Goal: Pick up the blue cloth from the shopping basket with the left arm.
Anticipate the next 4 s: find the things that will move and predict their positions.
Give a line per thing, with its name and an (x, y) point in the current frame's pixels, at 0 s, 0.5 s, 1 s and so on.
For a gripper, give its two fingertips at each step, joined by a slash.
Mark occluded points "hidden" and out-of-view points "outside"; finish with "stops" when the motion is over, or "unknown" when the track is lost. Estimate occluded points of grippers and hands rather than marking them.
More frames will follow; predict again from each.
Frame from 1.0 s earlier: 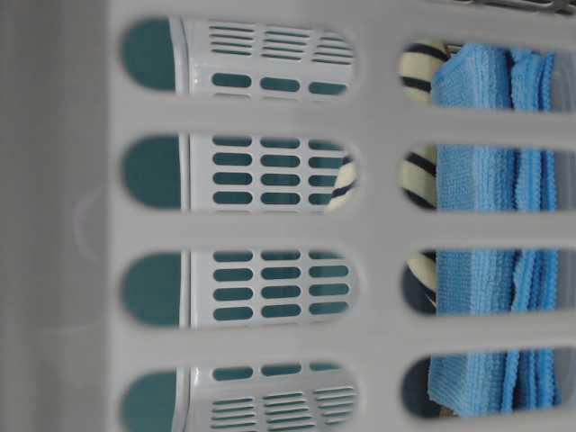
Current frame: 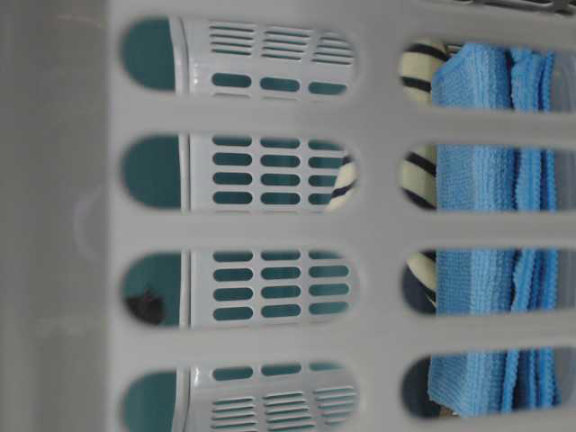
blue microfiber cloth: (495, 230) (495, 230) (495, 230) (495, 230) (498, 230) (436, 230) hidden hidden hidden
black robot gripper: (162, 301)/(151, 293) (309, 255)/(299, 242) (550, 252)/(518, 220) (518, 232)/(519, 200) (549, 255)/(527, 242) (441, 239)/(428, 220) outside outside outside

